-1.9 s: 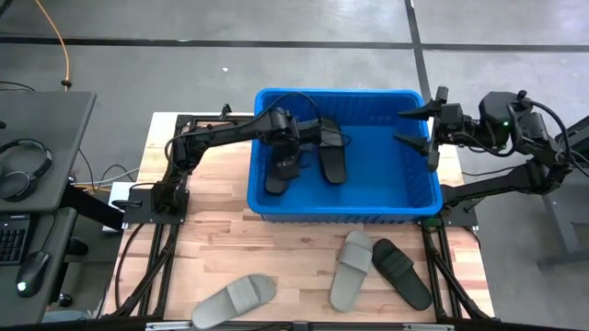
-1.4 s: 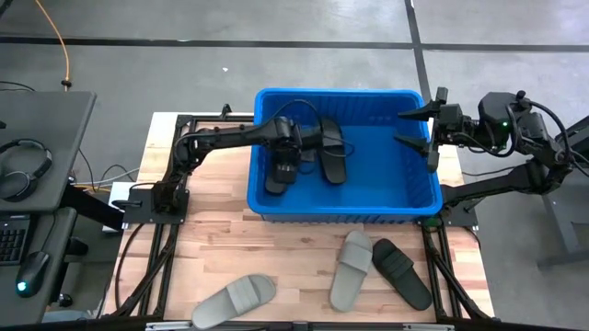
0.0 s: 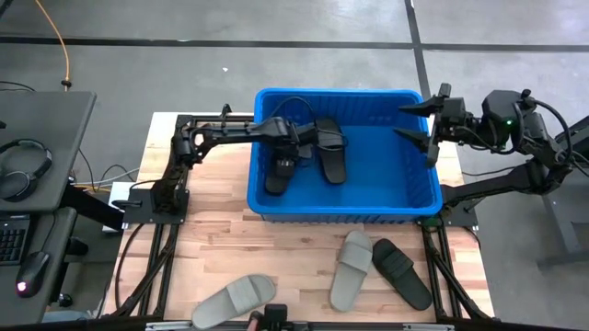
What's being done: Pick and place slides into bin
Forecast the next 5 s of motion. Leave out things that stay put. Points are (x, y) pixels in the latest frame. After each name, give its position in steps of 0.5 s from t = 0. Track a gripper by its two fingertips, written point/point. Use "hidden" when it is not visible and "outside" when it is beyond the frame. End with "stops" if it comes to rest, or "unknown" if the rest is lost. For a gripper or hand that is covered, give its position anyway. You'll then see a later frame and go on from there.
black slide sandal: (280, 163) (280, 163) (279, 162) (278, 156) (280, 149) (280, 145) (280, 146) (280, 152) stops
robot's left gripper: (290, 148)/(287, 161) (287, 150)/(285, 162) (285, 150)/(284, 154) (279, 147)/(279, 148) (283, 139)/(283, 140) (276, 135)/(276, 135) (277, 133)/(278, 136) (276, 134)/(279, 145) (278, 133)/(282, 146) (294, 147)/(296, 152) (292, 185)/(292, 186)
robot's right gripper: (392, 129)/(396, 110) (393, 125)/(398, 106) (390, 124)/(395, 106) (390, 124)/(396, 105) (390, 124)/(395, 106) (390, 123)/(396, 104) (390, 123)/(396, 104) (390, 123)/(396, 105) (394, 125)/(399, 106) (409, 153)/(408, 137) (410, 169)/(407, 158)

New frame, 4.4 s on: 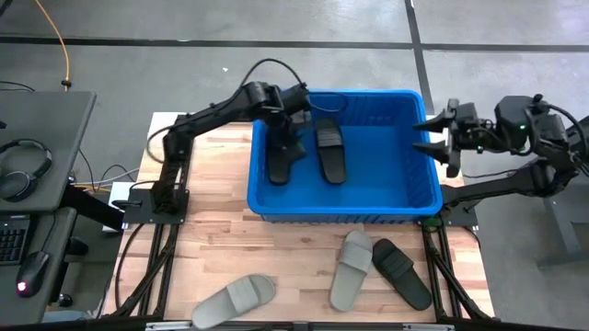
robot's left gripper: (295, 143)/(298, 150) (293, 177)/(293, 177) (284, 209)/(284, 210) (274, 226)/(274, 226) (273, 229)/(273, 229) stops
robot's right gripper: (408, 146)/(408, 129) (412, 169)/(409, 156) (391, 200)/(386, 191) (398, 256)/(396, 246) (409, 319)/(407, 308) (419, 314)/(417, 302) (402, 291)/(399, 280) (407, 286)/(405, 275) (409, 289)/(407, 278) (399, 282)/(397, 272) (404, 283)/(399, 270)

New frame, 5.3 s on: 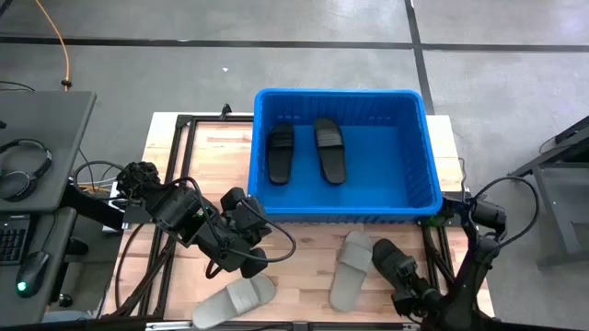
black slide sandal: (401, 273) (399, 273) (399, 277) (397, 287) (390, 306) (375, 312) (356, 293) (338, 255) (321, 208) (310, 169) (306, 147)
robot's left gripper: (270, 231)/(270, 232) (269, 234)/(269, 234) (269, 234)/(269, 235) (269, 234)/(269, 235) (267, 233)/(267, 233) (264, 240)/(264, 240) (259, 242)/(259, 243) (259, 242)/(259, 242) (262, 236)/(262, 237) (267, 222)/(267, 222) (276, 178)/(276, 187)
robot's right gripper: (401, 280)/(396, 267) (395, 272)/(391, 260) (395, 271)/(394, 268) (393, 275)/(393, 275) (391, 298)/(391, 298) (381, 302)/(381, 302) (360, 277)/(360, 277) (333, 230)/(333, 230) (320, 182)/(320, 182) (305, 141)/(305, 141) (307, 128)/(307, 128)

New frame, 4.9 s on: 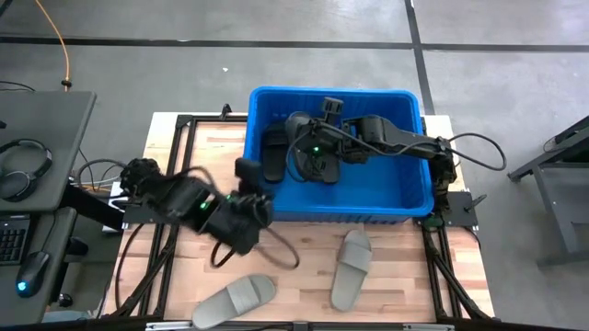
black slide sandal: (306, 147) (302, 148) (297, 150) (294, 149) (293, 149) (292, 149) (292, 149) (293, 145) (294, 137) (294, 130) (295, 130)
robot's left gripper: (274, 189)/(273, 194) (288, 158)/(285, 178) (292, 156)/(288, 171) (293, 156)/(288, 169) (291, 155)/(286, 167) (289, 157)/(287, 161) (289, 158)/(287, 162) (287, 153)/(286, 157) (286, 141)/(286, 146) (277, 130)/(278, 135) (280, 132)/(280, 137)
robot's right gripper: (308, 128)/(308, 128) (300, 133)/(300, 133) (297, 133)/(297, 133) (294, 133)/(294, 133) (292, 134)/(292, 134) (292, 133)/(292, 133) (296, 136)/(297, 125) (324, 162)/(323, 149) (323, 165)/(322, 150) (319, 153)/(319, 137) (313, 148)/(313, 131)

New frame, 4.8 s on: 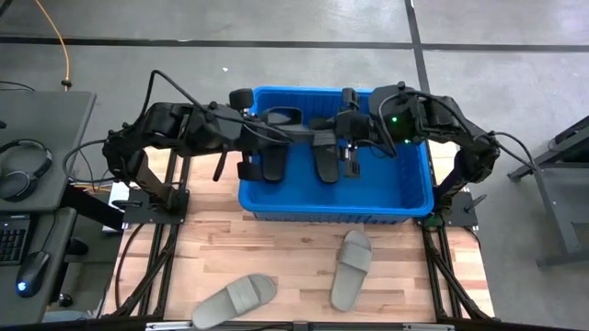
black slide sandal: (294, 130) (296, 130) (298, 129) (307, 126) (303, 129) (299, 130) (295, 132) (294, 132) (286, 131) (277, 134) (271, 130)
robot's left gripper: (277, 130)/(277, 135) (283, 132)/(284, 138) (285, 131)/(286, 137) (276, 121)/(278, 142) (282, 118)/(284, 145) (283, 126)/(284, 152) (286, 132)/(285, 152) (286, 136)/(286, 144) (281, 134)/(281, 139) (281, 136)/(281, 140) (288, 130)/(288, 133)
robot's right gripper: (314, 148)/(314, 131) (311, 146)/(311, 129) (311, 141)/(311, 138) (316, 138)/(316, 135) (306, 139)/(306, 137) (297, 139)/(297, 137) (296, 142)/(296, 140) (295, 145)/(295, 142) (300, 148)/(299, 136) (320, 132)/(321, 111) (345, 112)/(350, 93)

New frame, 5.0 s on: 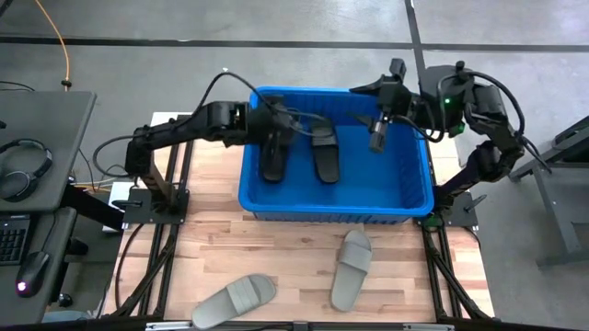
black slide sandal: (271, 130) (266, 115) (268, 117) (273, 138) (275, 131) (271, 124) stops
robot's left gripper: (288, 130)/(288, 133) (280, 113)/(280, 116) (266, 120)/(267, 124) (273, 141)/(273, 144) (276, 137)/(276, 140) (272, 128)/(272, 131) stops
robot's right gripper: (345, 112)/(350, 93) (349, 103)/(356, 85) (348, 96)/(355, 79) (337, 101)/(344, 85) (329, 105)/(336, 89) (328, 101)/(336, 85) (327, 105)/(334, 90) (323, 120)/(328, 106) (327, 111)/(331, 98) (340, 122)/(343, 114) (315, 128)/(319, 117)

